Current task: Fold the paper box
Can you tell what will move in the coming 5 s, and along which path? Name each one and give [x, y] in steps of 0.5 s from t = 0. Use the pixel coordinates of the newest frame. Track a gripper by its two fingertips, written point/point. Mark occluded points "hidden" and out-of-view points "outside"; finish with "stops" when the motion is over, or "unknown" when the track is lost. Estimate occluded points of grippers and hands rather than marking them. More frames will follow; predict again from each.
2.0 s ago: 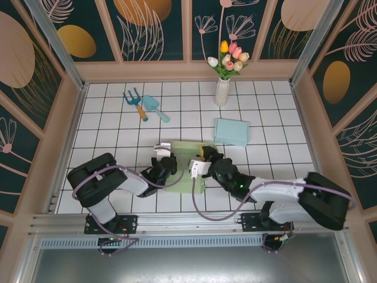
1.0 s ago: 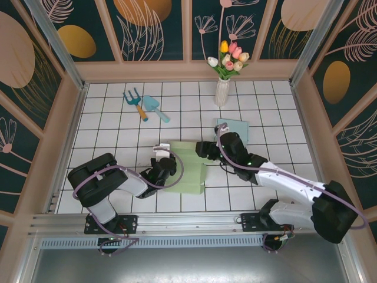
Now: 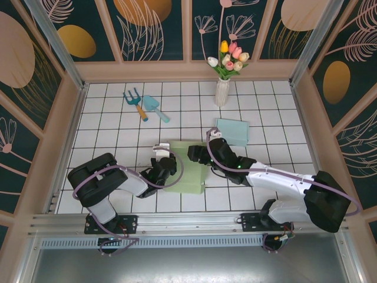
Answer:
robot's right gripper: [191, 149]/[205, 149] [191, 152]/[204, 152] [207, 154]/[220, 154] [206, 155]/[218, 155] [193, 158]/[204, 157] [191, 159]/[201, 157] [212, 154]/[225, 150] [225, 153]/[236, 142] [221, 157]/[227, 144] [216, 159]/[220, 147] [210, 162]/[214, 150]

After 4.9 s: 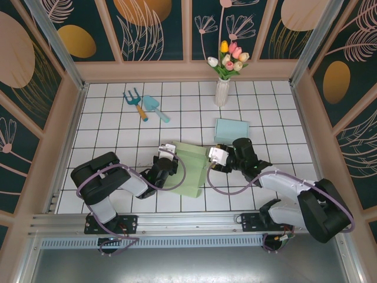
light green paper box: [186, 169] [185, 169] [184, 168] [183, 167] [185, 165] [186, 163] [186, 163] [184, 162] [185, 159] [183, 154] [171, 144]
robot's left gripper: [172, 151]/[173, 151] [171, 151]/[172, 151] [170, 151]/[171, 152] [168, 152]/[169, 152] [166, 154]/[168, 154] [166, 151]/[167, 151] [164, 153]/[165, 153] [161, 153]/[162, 153] [163, 152]/[164, 151] [159, 148]/[160, 147] [161, 120]/[162, 121]
robot's right gripper: [211, 162]/[215, 150] [205, 162]/[208, 152] [202, 160]/[206, 152] [197, 155]/[202, 149] [199, 147]/[203, 144] [202, 139]/[206, 138] [198, 144]/[206, 143] [194, 145]/[199, 143] [198, 141]/[202, 140] [195, 147]/[209, 143] [221, 152]/[237, 148]

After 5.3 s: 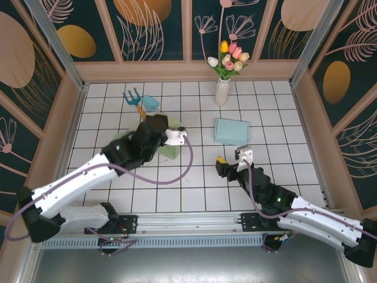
light green paper box: [151, 140] [157, 150] [163, 159] [167, 163] [167, 163] [167, 163] [167, 163] [167, 163] [169, 158] [179, 162] [185, 170]
robot's left gripper: [164, 118]/[164, 119] [188, 150]/[187, 151] [185, 165]/[184, 165] [193, 159]/[186, 163] [189, 129]/[190, 140] [123, 140]/[145, 138] [130, 158]/[146, 155] [138, 163]/[151, 162] [147, 160]/[148, 160] [159, 159]/[159, 159] [166, 160]/[167, 160]
robot's right gripper: [219, 157]/[235, 151] [220, 160]/[236, 154] [224, 157]/[240, 153] [227, 155]/[243, 152] [227, 155]/[244, 152] [207, 157]/[222, 152] [198, 155]/[209, 149] [198, 151]/[208, 144] [197, 149]/[207, 143] [205, 144]/[213, 134] [207, 160]/[210, 149]

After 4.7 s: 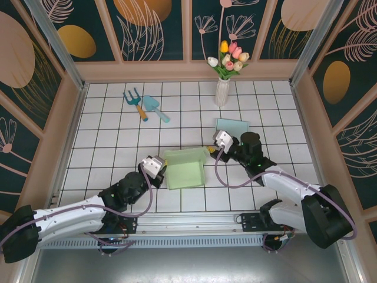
robot's left gripper: [165, 160]/[165, 160] [166, 160]/[166, 160] [166, 160]/[166, 160] [168, 158]/[169, 158] [170, 147]/[171, 147] [174, 148]/[178, 149] [170, 155]/[176, 157] [156, 154]/[163, 155] [163, 144]/[173, 144] [165, 150]/[174, 151] [164, 151]/[174, 152]
robot's right gripper: [207, 147]/[214, 136] [206, 163]/[208, 151] [203, 167]/[204, 155] [201, 167]/[201, 163] [200, 160]/[200, 159] [203, 158]/[203, 158] [203, 160]/[203, 160] [203, 163]/[204, 162] [201, 169]/[202, 166] [202, 177]/[206, 164] [204, 167]/[213, 157]

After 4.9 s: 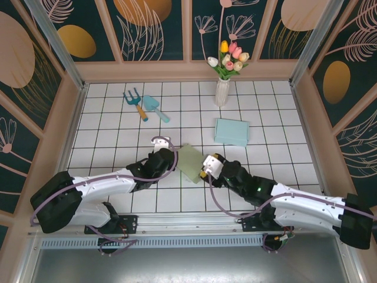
light green paper box: [188, 163] [189, 164] [188, 166] [186, 168] [185, 169] stops
robot's left gripper: [164, 151]/[174, 152] [163, 154]/[173, 155] [159, 160]/[169, 161] [156, 154]/[169, 154] [156, 164]/[174, 161] [160, 171]/[179, 163] [159, 176]/[177, 165] [160, 179]/[178, 169] [162, 178]/[178, 169] stops
robot's right gripper: [203, 170]/[211, 158] [203, 158]/[216, 157] [199, 161]/[212, 164] [197, 165]/[208, 165] [196, 165]/[207, 164] stops

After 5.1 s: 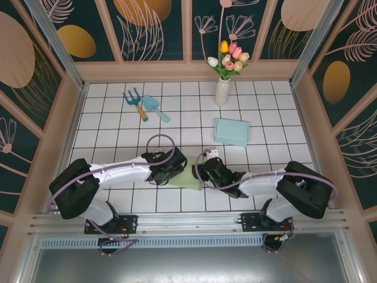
robot's right gripper: [195, 166]/[205, 164] [195, 166]/[206, 164] [197, 168]/[209, 166] [196, 179]/[205, 178] [193, 186]/[202, 185] stops

